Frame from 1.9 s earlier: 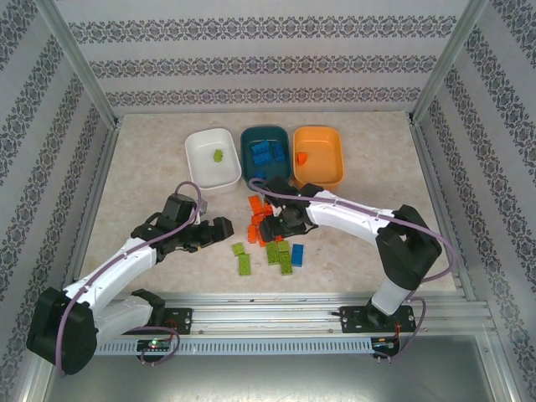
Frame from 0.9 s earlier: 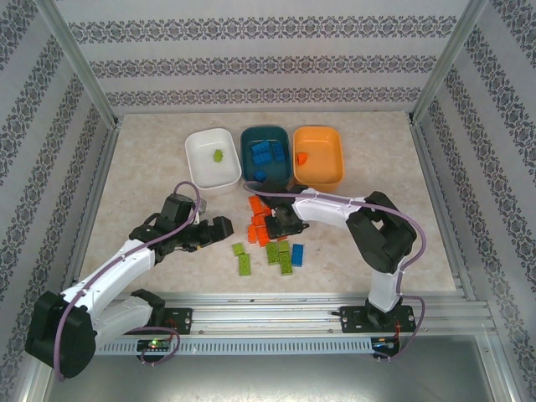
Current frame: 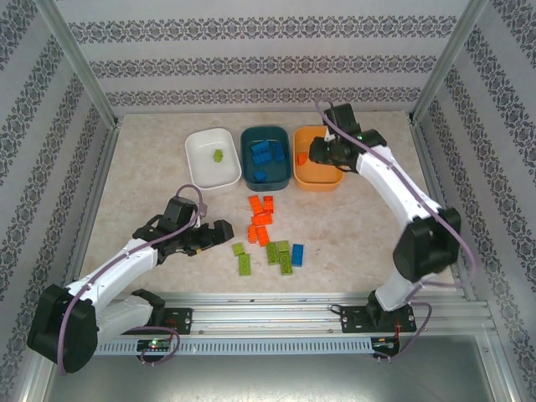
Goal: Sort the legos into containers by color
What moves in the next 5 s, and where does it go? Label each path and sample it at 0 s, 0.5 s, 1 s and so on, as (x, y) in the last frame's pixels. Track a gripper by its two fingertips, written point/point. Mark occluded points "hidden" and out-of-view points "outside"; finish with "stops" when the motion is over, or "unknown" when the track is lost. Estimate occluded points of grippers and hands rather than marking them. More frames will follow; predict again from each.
robot's left gripper: (210, 243)/(232, 234) (209, 245)/(231, 236) (209, 248)/(232, 239) (209, 246)/(232, 238) (223, 233)/(244, 229) (240, 237)/(257, 238) (244, 237)/(257, 239) (247, 236)/(253, 236) (276, 184)/(282, 185) (314, 160)/(319, 160) (307, 151)/(314, 148)
robot's right gripper: (315, 154)/(324, 156) (313, 153)/(321, 154) (312, 158)/(322, 160) (307, 152)/(322, 154) (295, 227)/(312, 227) (304, 227)/(320, 229) (305, 228)/(320, 230) (305, 228)/(321, 230) (325, 233)/(339, 239) (325, 230)/(338, 237) (325, 236)/(340, 243)

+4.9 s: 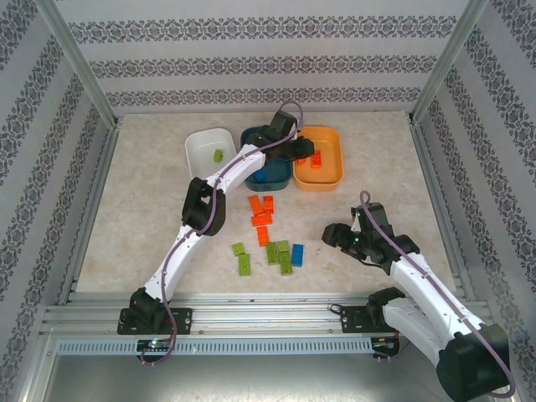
orange lego brick: (262, 236) (262, 236) (262, 236) (262, 236) (262, 236) (265, 235) hidden hidden hidden hidden (326, 175)
robot's left gripper: (307, 152)/(312, 151) (309, 150)/(318, 146) (268, 151)/(282, 150) (207, 213)/(224, 212) (194, 228)/(211, 226) (190, 230)/(207, 227) (189, 230)/(206, 227) (190, 231)/(207, 228) (191, 233)/(208, 230) stops
robot's right gripper: (325, 236)/(340, 243) (326, 236)/(341, 244) (300, 232)/(319, 235) (257, 232)/(277, 228) (257, 236)/(273, 231) (259, 234)/(270, 231) (252, 228)/(262, 225) (279, 162)/(290, 162) (316, 147)/(326, 148) (323, 144)/(343, 148) (316, 141)/(337, 146)

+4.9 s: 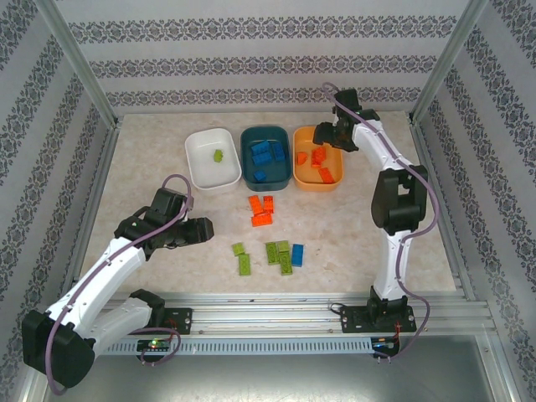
orange lego brick: (268, 204) (268, 204) (268, 204) (269, 204) (272, 206) hidden (274, 209) (274, 209) (278, 209) (294, 201) (310, 189)
orange lego brick: (255, 204) (255, 204) (255, 204) (256, 204) (260, 204) (263, 214) (265, 219) stops
orange lego brick: (261, 219) (261, 219) (261, 219) (261, 219) (261, 221) (262, 231) (262, 235) stops
robot's right gripper: (319, 140)/(340, 144) (281, 179)/(303, 178) (265, 214)/(282, 211) (261, 205)/(275, 203) (263, 203)/(275, 202) (271, 222)/(289, 220) (268, 206)/(286, 205) (267, 206)/(282, 205) (273, 206)/(283, 205) (288, 194)/(298, 196) (306, 186)/(311, 191)

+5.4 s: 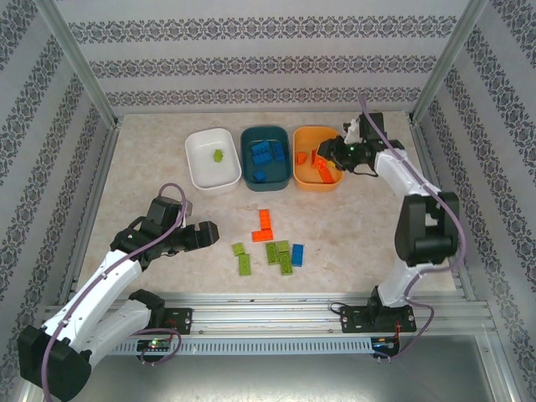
orange lego brick: (322, 162) hidden hidden hidden hidden (305, 171) stops
orange lego brick: (265, 219) (265, 219) (265, 219) (265, 219) (266, 219) (266, 219) hidden hidden hidden (317, 159) (311, 164)
robot's left gripper: (191, 240)/(215, 234) (191, 241)/(216, 235) (192, 242)/(217, 236) (192, 239)/(217, 233) (186, 234)/(212, 229) (186, 235)/(212, 230) (186, 235)/(212, 230) (186, 235)/(212, 230) (186, 235)/(213, 230) (190, 238)/(217, 233) (217, 255)/(243, 255)
robot's right gripper: (317, 154)/(324, 160) (310, 134)/(320, 144) (311, 126)/(324, 136) (277, 202)/(298, 203) (259, 223)/(280, 219) (262, 222)/(275, 219) (265, 216)/(273, 215) (298, 173)/(305, 175) (320, 147)/(326, 149) (319, 147)/(331, 151) (318, 154)/(333, 158)

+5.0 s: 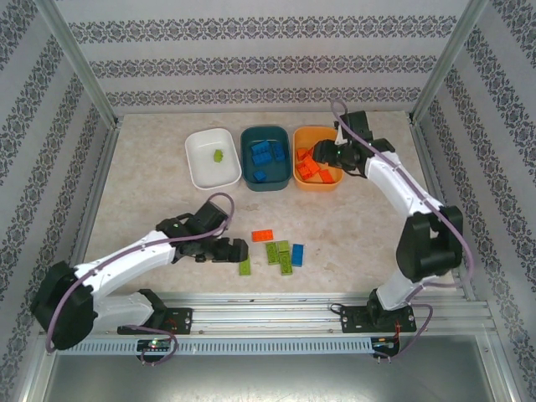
long green lego brick: (286, 263) (286, 263) (286, 263) hidden hidden hidden hidden (287, 263) (289, 253) (260, 198) (227, 165)
blue lego brick: (297, 255) (297, 255) (297, 255) hidden hidden hidden hidden hidden hidden (295, 245) (295, 245)
robot's left gripper: (217, 255)/(243, 255) (231, 264)/(255, 266) (236, 264)/(250, 265) (238, 254)/(249, 255) (227, 254)/(246, 255) (223, 256)/(245, 258) (221, 257)/(244, 259) (220, 257)/(244, 259) (219, 255)/(243, 257) (198, 243)/(224, 244) (174, 255)/(206, 250)
robot's right gripper: (318, 155)/(333, 159) (307, 199)/(323, 202) (286, 248)/(305, 246) (282, 275)/(300, 272) (283, 275)/(298, 272) (285, 275)/(299, 272) (280, 268)/(294, 265) (277, 264)/(290, 261) (283, 255)/(293, 254) (254, 193)/(262, 195) (217, 158)/(224, 160)

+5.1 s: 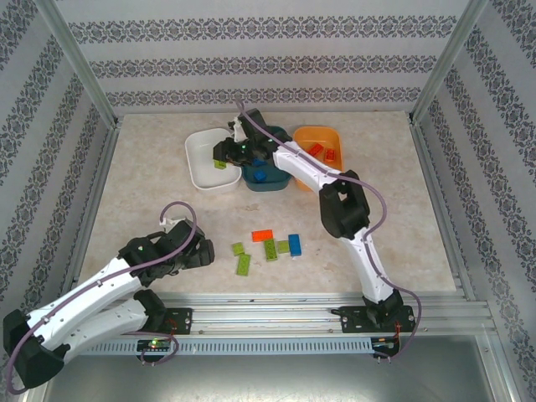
long green lego brick: (221, 160) (216, 167) (210, 175) (207, 179) (207, 179) (207, 179) hidden (207, 179) stops
long green lego brick: (243, 265) (243, 265) (243, 265) (243, 265) (243, 265) (235, 254) (218, 228) (207, 191) (206, 169) (210, 168) (212, 169)
robot's left gripper: (174, 255)/(206, 250) (188, 254)/(218, 249) (218, 256)/(242, 257) (234, 260)/(253, 263) (239, 261)/(252, 264) (239, 260)/(248, 262) (223, 239)/(232, 240) (198, 181)/(207, 180) (202, 166)/(210, 165) (200, 166)/(214, 165) (195, 164)/(211, 163)
robot's right gripper: (215, 157)/(221, 159) (211, 156)/(224, 160) (266, 172)/(279, 176) (287, 212)/(302, 215) (286, 213)/(300, 216) (287, 212)/(301, 215) (282, 224)/(298, 226) (260, 243)/(278, 240) (260, 252)/(277, 247) (261, 252)/(277, 247) (258, 255)/(274, 249)

